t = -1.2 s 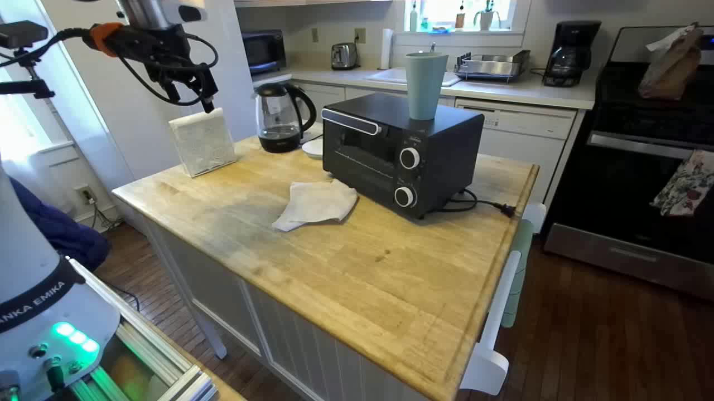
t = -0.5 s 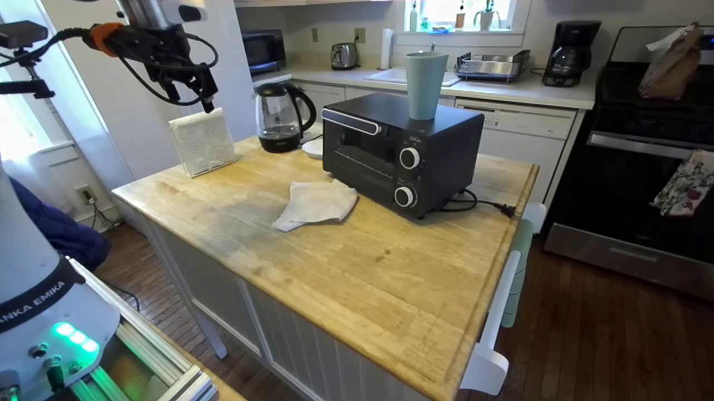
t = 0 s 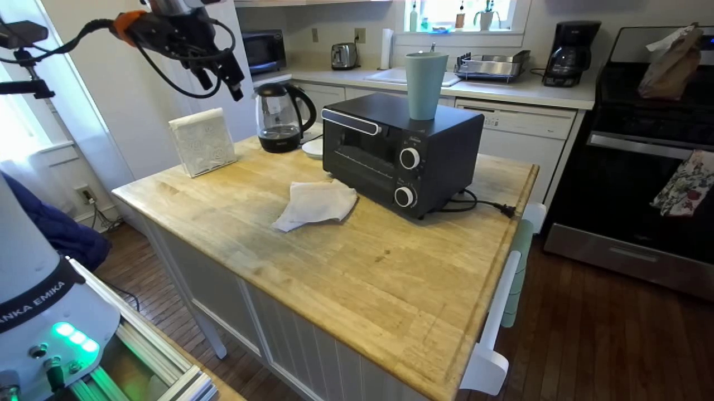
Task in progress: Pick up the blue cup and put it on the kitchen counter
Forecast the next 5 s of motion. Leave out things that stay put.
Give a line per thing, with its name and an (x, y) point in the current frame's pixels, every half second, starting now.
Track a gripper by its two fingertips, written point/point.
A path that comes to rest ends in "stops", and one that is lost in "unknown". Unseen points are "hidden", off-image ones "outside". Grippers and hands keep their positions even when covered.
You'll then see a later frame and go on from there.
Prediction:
light blue cup: (425, 85) (425, 85) (425, 85) (425, 85) (425, 85) (425, 85) (425, 85) (425, 85) (426, 85) (418, 82) (368, 72)
gripper: (237, 98)/(210, 89) (314, 38)/(289, 31) (373, 23)/(353, 16) (406, 26)/(394, 15) (416, 30)/(406, 15) (416, 47)/(406, 32) (426, 62)/(415, 47) (438, 63)/(427, 50) (439, 74)/(434, 68) (431, 73)/(430, 72) (381, 54)/(380, 53)

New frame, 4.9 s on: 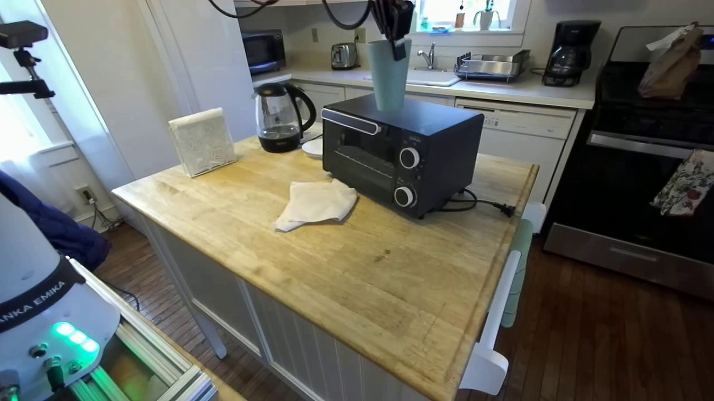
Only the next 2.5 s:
light blue cup: (389, 74) (334, 75) (358, 124) (407, 195) (420, 213) (433, 231)
gripper: (400, 58)/(399, 58) (327, 50)/(325, 49) (365, 108)/(364, 107) (423, 207)/(423, 205) (441, 233)/(442, 231) (438, 233)/(439, 232)

